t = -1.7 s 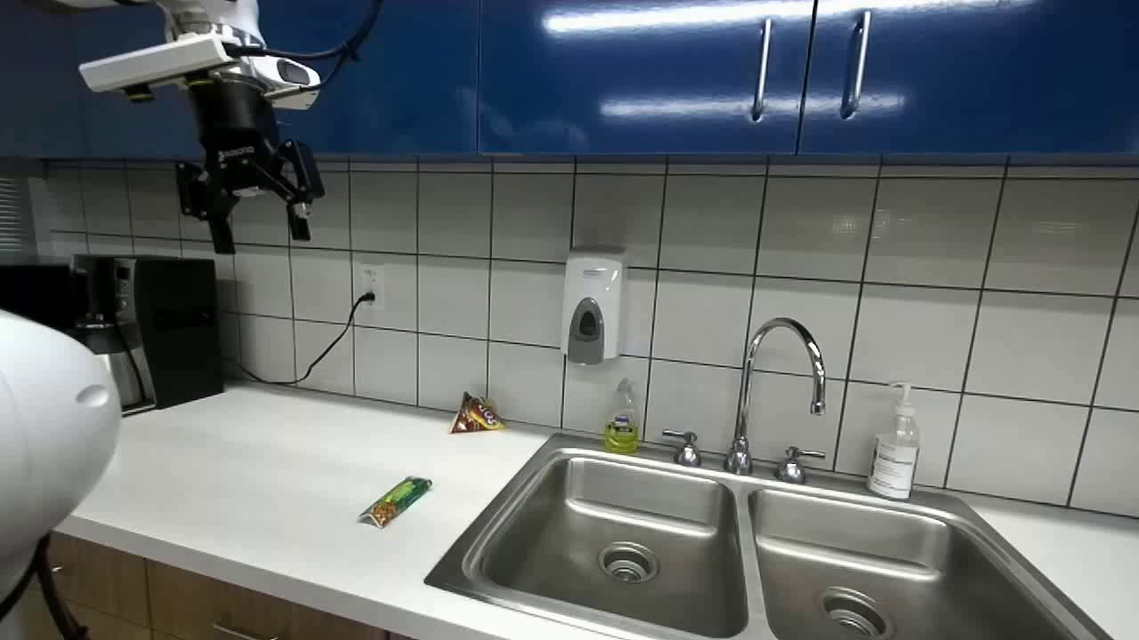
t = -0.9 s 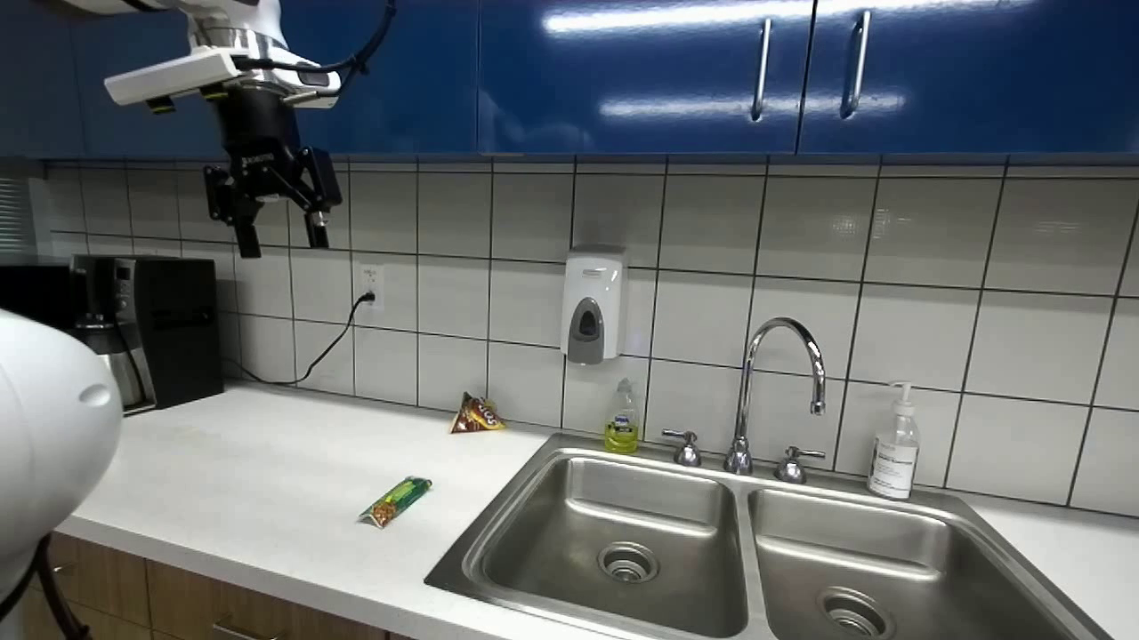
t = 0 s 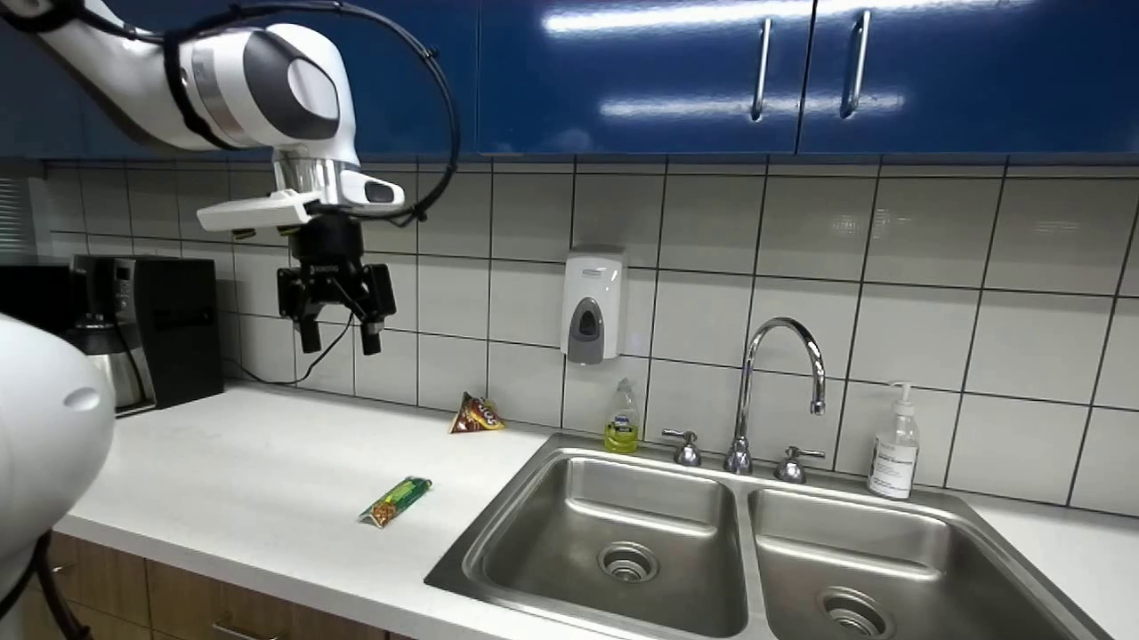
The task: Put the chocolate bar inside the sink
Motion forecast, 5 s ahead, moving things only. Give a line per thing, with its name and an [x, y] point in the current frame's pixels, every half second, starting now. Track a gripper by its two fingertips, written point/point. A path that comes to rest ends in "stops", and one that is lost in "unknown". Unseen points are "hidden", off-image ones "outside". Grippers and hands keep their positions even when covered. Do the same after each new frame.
gripper: [374, 353]/[316, 352] [396, 413]/[341, 410] [411, 444]/[359, 442] [410, 462]/[361, 460] [409, 481]/[361, 479] [418, 491]/[373, 488] [424, 496]/[380, 493] [426, 499]/[383, 496] [427, 497]/[385, 493] [417, 499]/[377, 490] [414, 501]/[375, 492]

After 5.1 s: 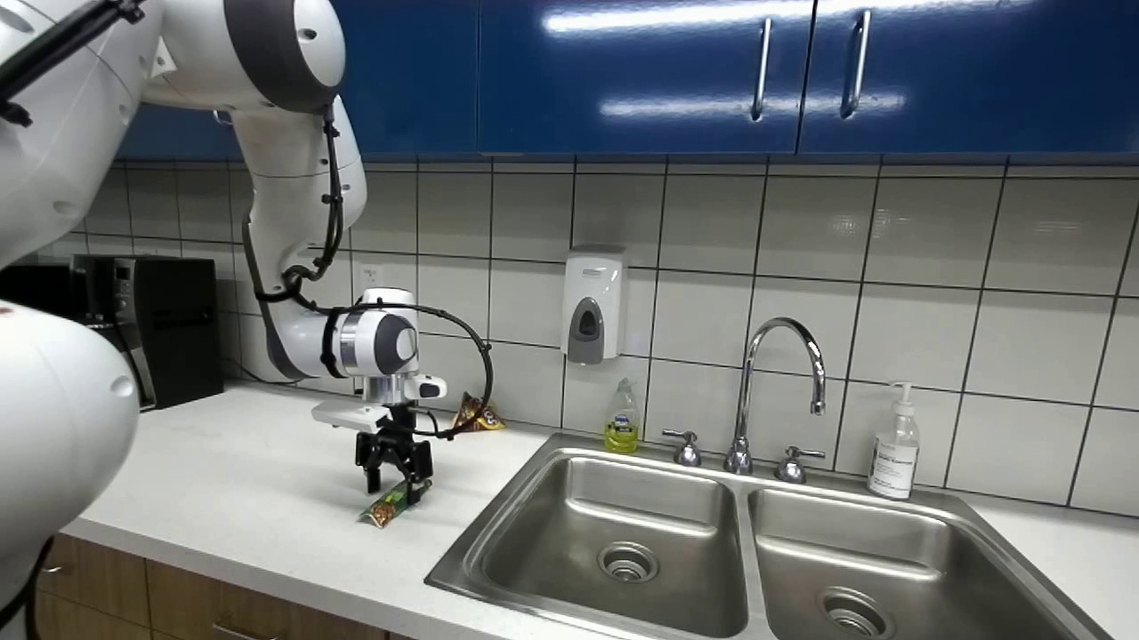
green wrapped chocolate bar: [395, 501] [395, 501] [395, 501] [393, 501] [400, 479] [409, 458] [438, 469] [473, 482] [537, 503] [562, 515] [577, 518]
gripper: [414, 501]/[375, 492] [418, 500]/[379, 491] [415, 503]/[387, 496] [410, 501]/[393, 497] [420, 486]/[404, 482] [421, 459]/[405, 455] [436, 467]/[420, 462] [486, 486]/[470, 480] [551, 507]/[534, 498] [579, 520]/[561, 512] [603, 527]/[585, 520]

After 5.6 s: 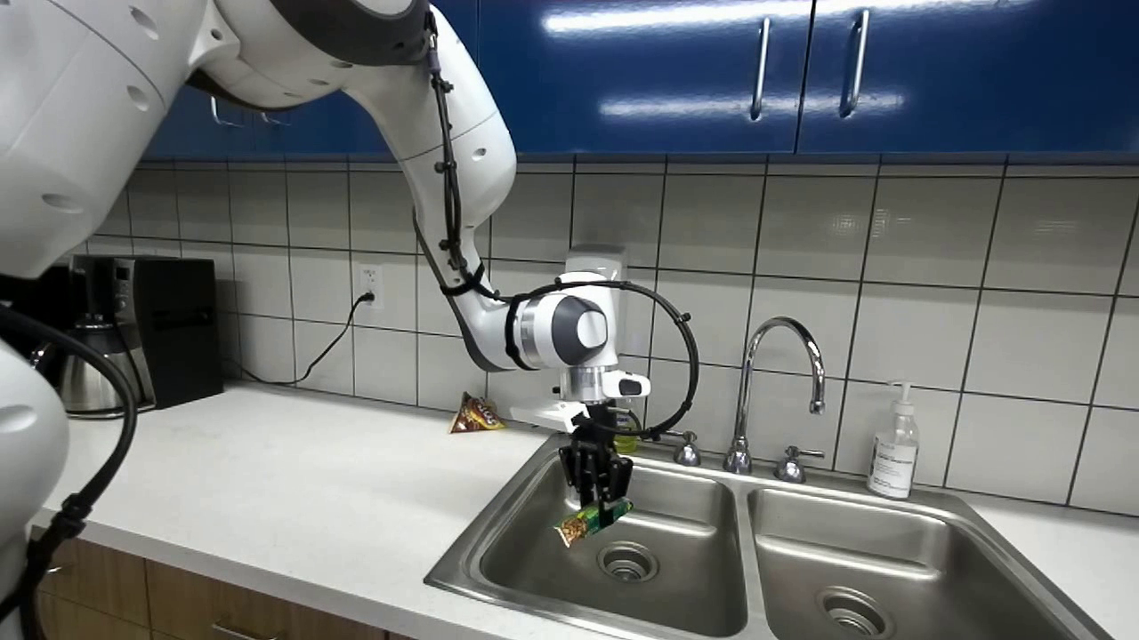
green wrapped chocolate bar: [593, 521] [593, 521] [593, 521] [593, 527] [592, 534] [589, 549] [586, 565] [585, 572] [584, 577] [584, 580] [585, 587]
gripper: [608, 525]/[590, 518] [608, 525]/[590, 519] [608, 525]/[590, 519] [608, 525]/[590, 519] [608, 540]/[591, 533] [608, 563]/[591, 556] [604, 573]/[586, 567] [602, 576]/[584, 570] [600, 581]/[583, 575] [600, 587]/[582, 581] [599, 594]/[582, 588]

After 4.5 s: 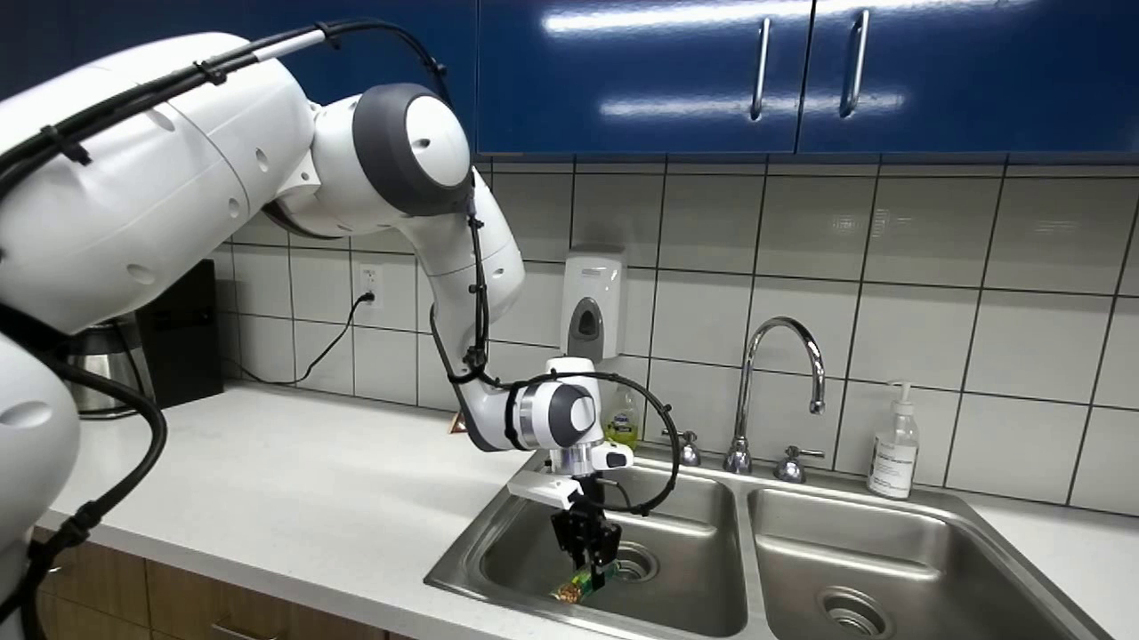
gripper: [600, 586]/[582, 581] [599, 593]/[582, 587] [599, 601]/[582, 595] [600, 603]/[583, 596] [609, 603]/[577, 591] [619, 597]/[579, 583] [634, 581]/[594, 568] [639, 552]/[600, 539] [636, 515]/[597, 501] [604, 491]/[556, 482] [568, 481]/[518, 476]

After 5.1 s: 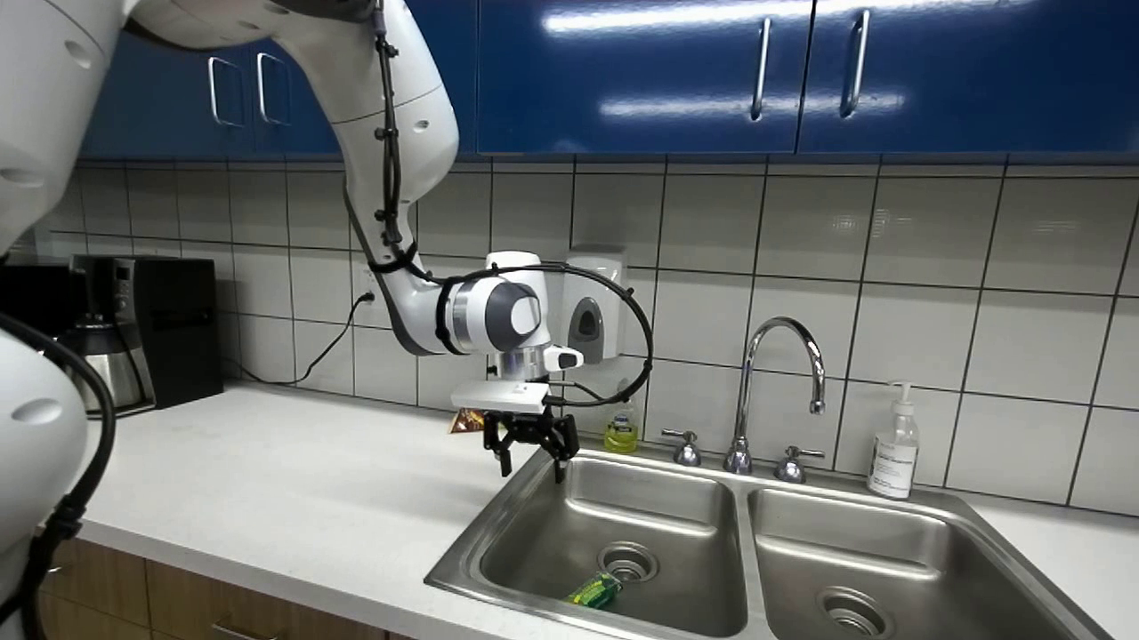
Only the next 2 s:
gripper: [560, 480]/[509, 476] [539, 480]/[487, 477] [524, 479]/[471, 476] [510, 479]/[454, 476] [495, 479]/[437, 478]

